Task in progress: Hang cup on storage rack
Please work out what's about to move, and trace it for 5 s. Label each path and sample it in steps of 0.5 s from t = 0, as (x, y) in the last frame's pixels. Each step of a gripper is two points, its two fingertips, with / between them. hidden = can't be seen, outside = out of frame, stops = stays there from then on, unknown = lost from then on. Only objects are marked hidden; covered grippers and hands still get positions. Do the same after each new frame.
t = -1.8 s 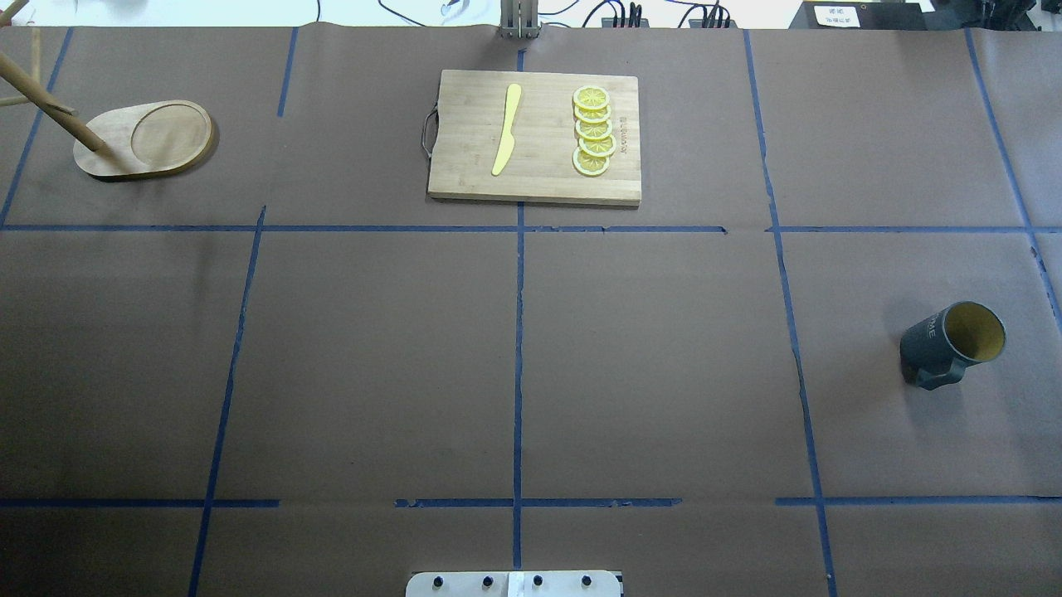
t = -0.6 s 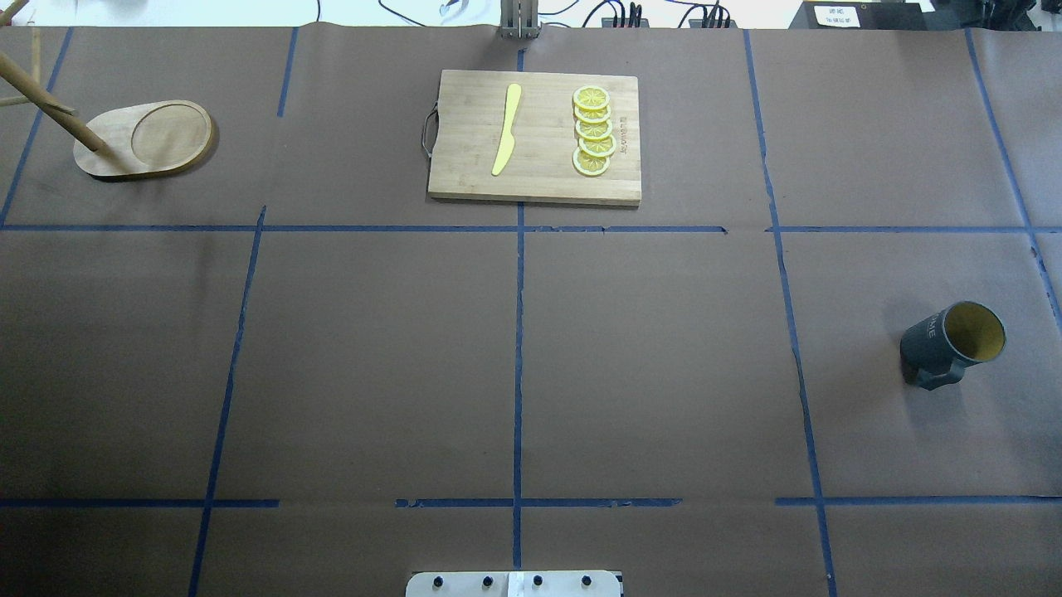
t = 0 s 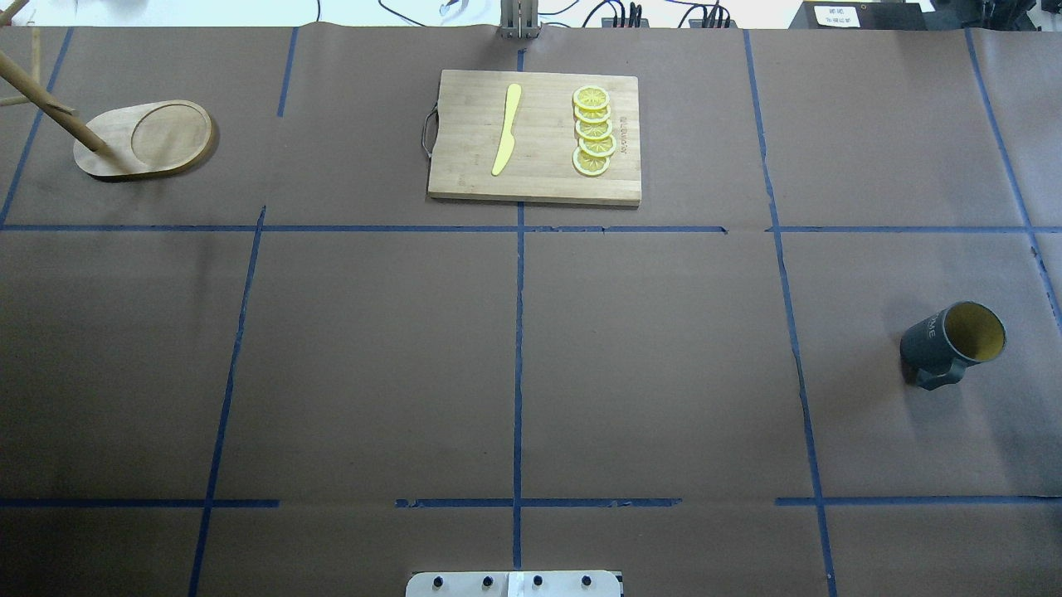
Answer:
dark blue mug: (953, 343) (953, 343) (953, 343) (953, 343) (946, 343) (867, 331) (714, 305) (560, 279) (507, 270) stops
robot's right gripper: outside outside (998, 320)/(1060, 316) (984, 332)/(1046, 327) (990, 334)/(1014, 332) (895, 301)/(898, 301) (661, 275)/(664, 276) (556, 270)/(558, 271) (546, 276)/(550, 278) (523, 263)/(554, 274) (596, 200)/(661, 232)

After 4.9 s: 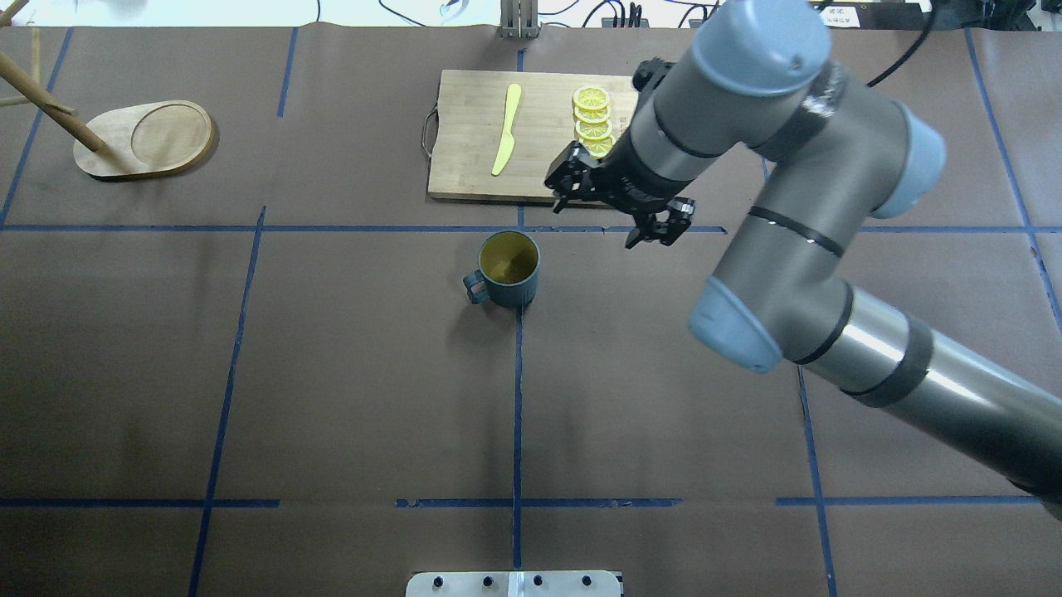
dark blue mug: (506, 270) (506, 270) (506, 270) (506, 270) (506, 270) (506, 270) (506, 270) (507, 269) (505, 258) (423, 193) (284, 107)
robot's left gripper: outside (61, 202)/(94, 240) (261, 206)/(300, 247) (390, 235)/(420, 282) (432, 267)/(456, 314) (461, 270)/(486, 316) (471, 273)/(493, 314) (478, 282)/(491, 305) (480, 277)/(487, 287) (407, 216)/(416, 220) (295, 158)/(301, 153)
robot's right gripper: (581, 205)/(646, 237) (676, 195)/(742, 224) (704, 194)/(770, 221) (739, 187)/(806, 208) (751, 178)/(819, 199) (752, 175)/(820, 196) (751, 174)/(818, 195) (751, 175)/(819, 195) (753, 174)/(820, 195) (771, 174)/(839, 195) (782, 172)/(850, 192)

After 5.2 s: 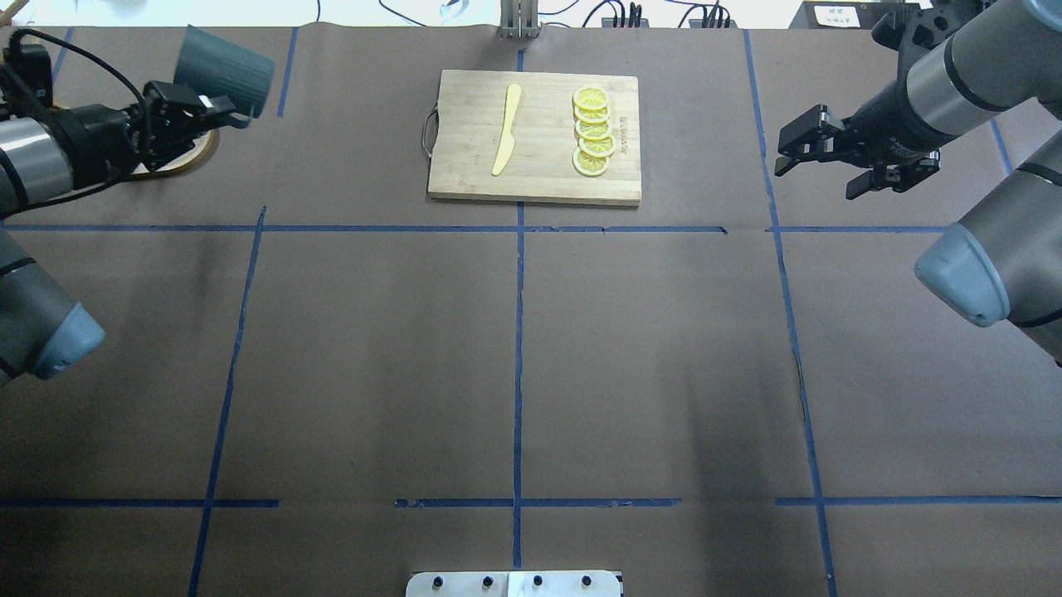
dark blue mug: (224, 73) (153, 30) hidden hidden hidden hidden (40, 17) (44, 28) stops
robot's left gripper: (242, 122)/(246, 113) (158, 51)/(153, 35) outside outside outside outside (52, 22)/(37, 7) (51, 27)/(34, 10) (59, 39)/(26, 6) (51, 61)/outside (29, 99)/outside

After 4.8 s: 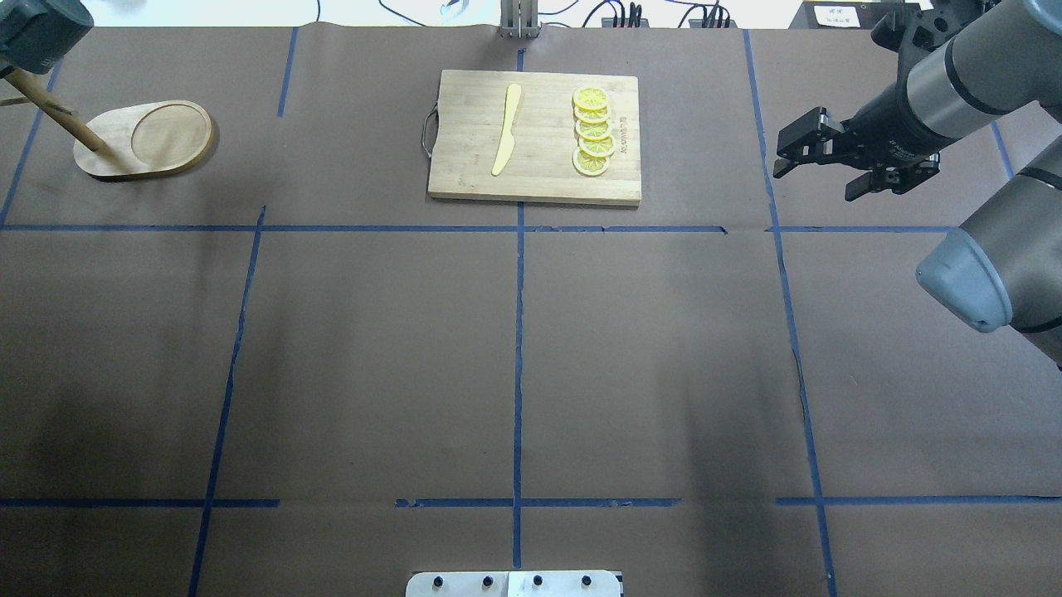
robot's left gripper: (29, 76)/outside (43, 149)/(33, 117) (35, 187)/(53, 173) outside/(8, 162) outside outside outside outside outside outside outside
robot's right gripper: (781, 173)/(849, 193) (792, 183)/(861, 200) (809, 192)/(878, 205) (919, 188)/(990, 192) (1043, 224)/outside outside outside outside outside outside outside

